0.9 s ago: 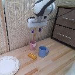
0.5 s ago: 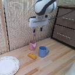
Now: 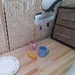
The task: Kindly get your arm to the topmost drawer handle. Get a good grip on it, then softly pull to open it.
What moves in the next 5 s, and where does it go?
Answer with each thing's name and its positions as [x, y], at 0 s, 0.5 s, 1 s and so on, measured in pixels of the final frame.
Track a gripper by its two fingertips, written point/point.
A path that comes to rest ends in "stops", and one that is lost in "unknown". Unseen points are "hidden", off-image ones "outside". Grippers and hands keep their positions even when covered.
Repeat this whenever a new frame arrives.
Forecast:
gripper: [48, 26]/[42, 29] [54, 25]/[48, 28] [57, 23]/[51, 28] [58, 23]/[53, 28] [61, 22]/[56, 28] [64, 20]/[59, 26] [65, 18]/[61, 25] [67, 17]/[63, 24] [70, 17]/[66, 24] [71, 17]/[67, 23] [71, 19]/[67, 25]

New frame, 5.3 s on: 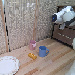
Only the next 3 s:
brown fabric drawer with metal handle: [67, 18] [67, 18] [67, 19] [65, 20] [63, 21] [63, 22] [62, 22]
gripper: [71, 18]/[68, 24] [70, 19]/[70, 20] [68, 20]/[68, 21] [65, 21]/[64, 22] [62, 22]/[62, 23] [61, 22]/[60, 23] [62, 22]/[61, 23]

